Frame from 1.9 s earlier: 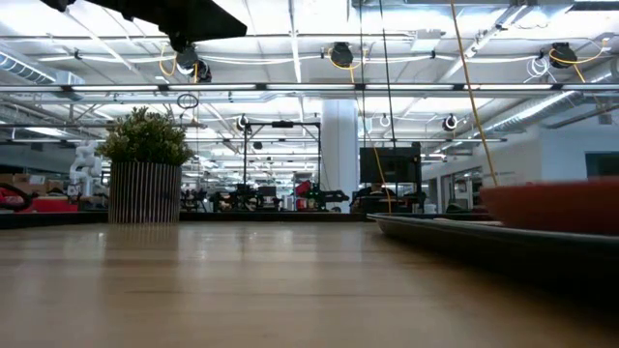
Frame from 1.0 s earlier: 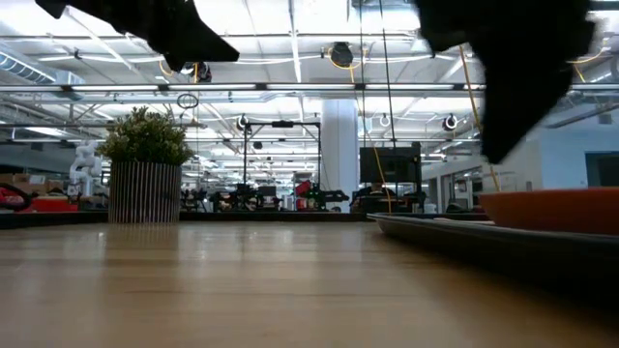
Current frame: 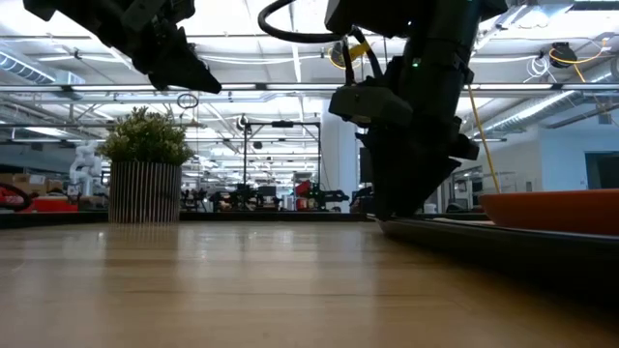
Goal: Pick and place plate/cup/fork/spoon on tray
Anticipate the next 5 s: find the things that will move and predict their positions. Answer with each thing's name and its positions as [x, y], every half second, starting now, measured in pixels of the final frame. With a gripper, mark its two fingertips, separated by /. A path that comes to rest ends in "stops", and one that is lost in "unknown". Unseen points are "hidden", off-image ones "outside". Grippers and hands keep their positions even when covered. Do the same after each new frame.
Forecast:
black tray: [527, 246] [508, 248] [486, 251] [472, 256] [464, 259] [464, 259] [464, 259] [461, 259] [455, 259] [411, 256] [353, 251]
orange plate: [566, 212] [551, 212] [534, 211] [524, 212] [517, 213] [517, 213] [517, 213] [516, 213] [513, 213] [524, 212] [493, 211]
wooden-handled fork: [479, 222] [437, 221] [404, 222] [372, 223] [353, 223] [353, 223] [353, 223] [350, 223] [344, 223] [324, 225] [235, 221]
robot's left gripper: [221, 90]/[222, 89] [221, 90]/[221, 90] [213, 99]/[213, 98] [208, 90]/[208, 89] [207, 90]/[208, 90] [204, 91]/[204, 91] [207, 83]/[207, 82] [207, 90]/[207, 89] [208, 93]/[208, 92] stops
robot's right gripper: [388, 224]/[404, 225] [357, 231]/[363, 231] [315, 217]/[316, 217] [307, 252]/[307, 252] [285, 215]/[285, 215] [427, 145]/[427, 145] [484, 175]/[495, 179] [526, 217]/[533, 215] [521, 226]/[523, 226] [461, 228]/[462, 228] [373, 218]/[373, 218]

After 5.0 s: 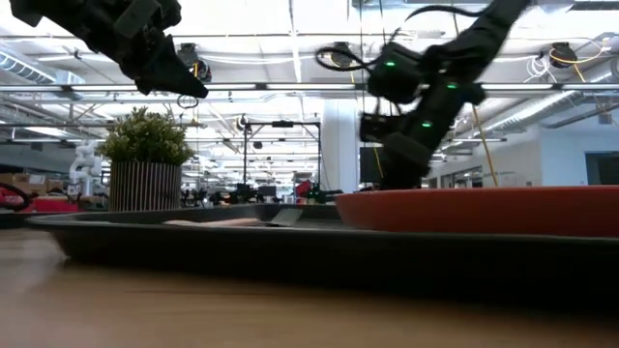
black tray: [353, 251] [335, 245] [319, 240] [312, 237] [314, 239] stops
orange plate: [493, 211] [467, 210] [443, 210] [430, 210] stops
wooden-handled fork: [235, 221] [210, 221] [188, 221] [179, 218] [181, 220] stops
robot's left gripper: [208, 95]/[208, 94] [201, 105]/[201, 104] [202, 105]/[202, 104] [210, 102]/[210, 102] [210, 102]/[210, 102] [208, 106]/[208, 105] [208, 105]/[208, 105] [208, 105]/[209, 104] [209, 104]/[209, 104] [209, 105]/[209, 104] [226, 89]/[226, 88]
robot's right gripper: [373, 218]/[373, 218] [317, 228]/[317, 228] [308, 219]/[308, 219] [294, 209]/[294, 209] [285, 198]/[289, 195] [359, 155]/[364, 152] [454, 192]/[466, 192] [482, 217]/[495, 214] [472, 223]/[483, 219] [449, 214]/[460, 209] [400, 171]/[411, 170]

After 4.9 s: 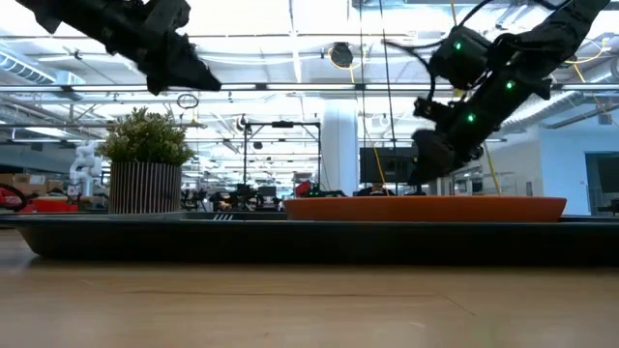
teal-handled spoon: hidden hidden hidden hidden hidden hidden hidden hidden [213, 188] [207, 187] [221, 214]
robot's left gripper: [222, 87]/[222, 86] [255, 120]/[257, 119] [258, 157]/[267, 149] [260, 193]/[270, 190] [283, 199]/[290, 197] [290, 205]/[296, 204] [293, 219]/[299, 218] [283, 224]/[287, 225] [275, 230]/[276, 230] [259, 236]/[261, 236] [250, 211]/[252, 211]
robot's right gripper: [409, 184]/[420, 182] [388, 85]/[398, 89] [402, 80]/[411, 82] [404, 72]/[412, 75] [404, 72]/[412, 74] [404, 74]/[413, 76] [404, 74]/[413, 76] [405, 76]/[413, 78] [406, 80]/[414, 81] stops

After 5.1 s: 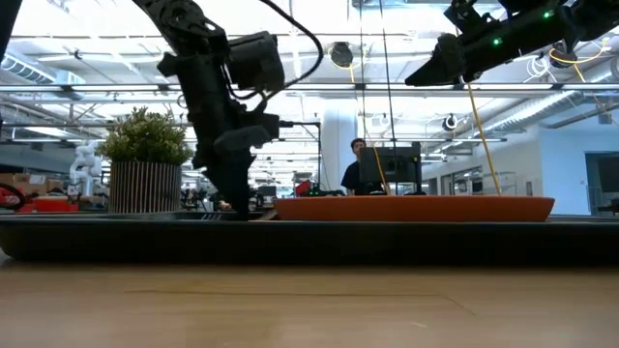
wooden-handled fork: [174, 220] [174, 220] [174, 220] [162, 198] [168, 206] [174, 214] [178, 220] stops
teal-handled spoon: [224, 221] [224, 221] [224, 221] [224, 221] hidden hidden hidden hidden hidden [202, 182] [186, 176]
robot's left gripper: [243, 212]/[245, 212] [212, 200]/[213, 200] [205, 207]/[209, 206] [201, 230]/[205, 231] [202, 229]/[203, 229] [214, 205]/[217, 205] [231, 205]/[234, 206] [228, 230]/[230, 233] [223, 217]/[224, 217] [218, 187]/[219, 187] [202, 184]/[204, 184]
robot's right gripper: [406, 82]/[414, 83] [406, 82]/[414, 83] [406, 82]/[414, 83] [406, 82]/[414, 83] [406, 82]/[414, 83] [406, 82]/[414, 83] [406, 83]/[414, 84] [407, 85]/[415, 86] [407, 85]/[415, 86] [406, 80]/[414, 81] [403, 65]/[411, 66]

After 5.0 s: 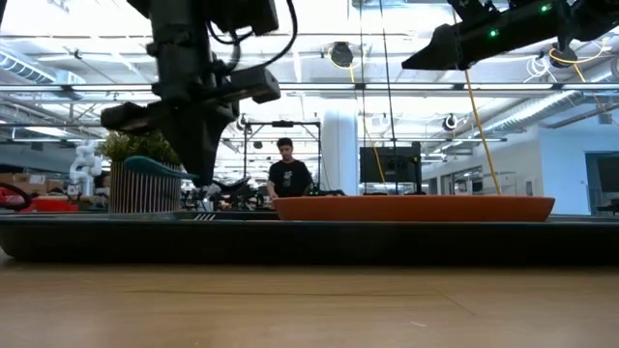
teal-handled spoon: [186, 176] [190, 204] [205, 214] [224, 221] [230, 221] [230, 221] [227, 221] [221, 221] [215, 221] [210, 221] [207, 221]
robot's left gripper: [202, 184]/[204, 184] [198, 212]/[201, 212] [209, 219]/[212, 219] [209, 219]/[228, 216] [226, 215]/[246, 211] [219, 243]/[239, 241] [216, 238]/[236, 235] [221, 235]/[223, 234] [210, 232]/[212, 232] [205, 232]/[220, 231] [202, 229]/[217, 228]
robot's right gripper: [403, 65]/[411, 66] [407, 85]/[415, 85] stops

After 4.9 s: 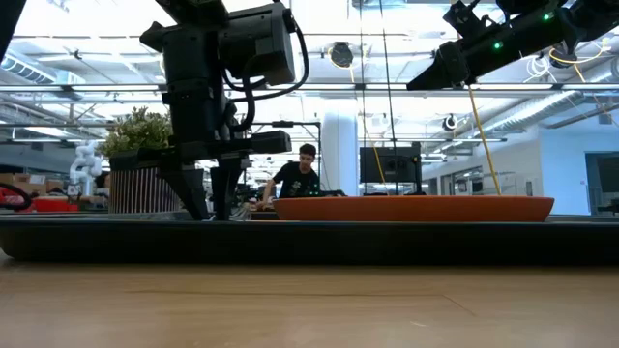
robot's left gripper: [203, 232]/[218, 230] [205, 218]/[220, 216] [188, 207]/[203, 206] [175, 213]/[190, 213] [173, 212]/[187, 212] [173, 224]/[187, 225] [161, 224]/[175, 226] [163, 225]/[178, 226] [166, 223]/[181, 224] [158, 218]/[172, 220] [162, 218]/[177, 220]

